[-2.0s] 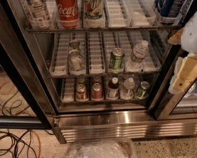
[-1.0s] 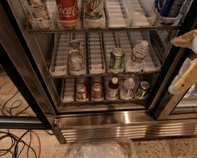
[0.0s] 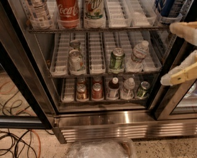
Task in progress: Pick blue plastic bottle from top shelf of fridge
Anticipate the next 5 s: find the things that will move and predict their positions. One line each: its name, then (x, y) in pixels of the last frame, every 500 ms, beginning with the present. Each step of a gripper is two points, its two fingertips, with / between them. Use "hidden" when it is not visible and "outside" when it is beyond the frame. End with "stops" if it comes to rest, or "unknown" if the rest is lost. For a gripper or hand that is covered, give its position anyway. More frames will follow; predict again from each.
robot gripper: (162, 81)/(170, 27) (154, 71)/(162, 16) (151, 70)/(159, 16) (133, 71)/(144, 19) (115, 71)/(133, 22) (98, 70)/(125, 24) (85, 66)/(118, 22) (70, 65)/(112, 25) (57, 62)/(104, 27) (50, 62)/(96, 24) (45, 56)/(96, 25)

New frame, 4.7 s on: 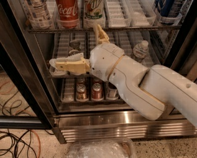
robot gripper: (50, 62)/(96, 24) (42, 53)/(96, 26) (35, 50)/(92, 26) (29, 51)/(86, 27) (27, 51)/(82, 26) (25, 50)/(78, 23) (22, 48)/(73, 20) (17, 47)/(68, 16) (16, 45)/(63, 15) (17, 41)/(60, 15) (18, 37)/(59, 12)

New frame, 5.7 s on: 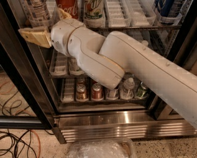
robot gripper: (19, 30)/(58, 9) (17, 31)/(56, 10) (15, 30)/(53, 9) (14, 27)/(52, 7) (13, 24)/(52, 5) (10, 21)/(52, 5) (8, 21)/(53, 5) (11, 21)/(51, 7) (14, 21)/(49, 8) stops

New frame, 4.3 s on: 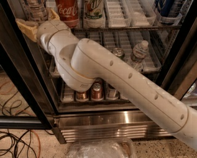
robot gripper: (16, 20)/(48, 9) (16, 21)/(48, 9) (16, 16)/(50, 6) (18, 12)/(52, 4) (19, 11)/(51, 3) (19, 11)/(51, 3) (18, 12)/(52, 3) (16, 11)/(51, 2) (16, 10)/(50, 1) (18, 9)/(51, 1) (20, 8)/(51, 0)

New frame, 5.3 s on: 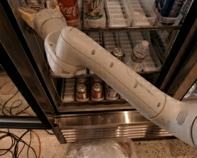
plastic tea bottle with blue label: (35, 7) (35, 7) (37, 6) (38, 6) (38, 6) (37, 5) (35, 2) (32, 1) (31, 0) stops
robot gripper: (19, 8)/(52, 0) (21, 7)/(50, 0) (24, 6)/(47, 0) (25, 5)/(46, 0) (25, 5)/(46, 0) (24, 5)/(45, 0) (22, 4)/(44, 0) (20, 1)/(42, 0) (19, 1)/(42, 0) (18, 3)/(43, 0) (17, 6)/(44, 0)

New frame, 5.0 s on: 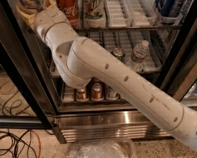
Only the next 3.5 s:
plastic tea bottle with blue label: (30, 1) (33, 6) (35, 11) (40, 13) (54, 19) (69, 33) (70, 38) (69, 35)
robot gripper: (17, 6)/(44, 0) (21, 14)/(46, 6) (26, 23)/(49, 12) (31, 26)/(53, 15) (46, 35)/(67, 22) (61, 54)/(80, 38) (60, 59)/(82, 44) (59, 58)/(81, 41)

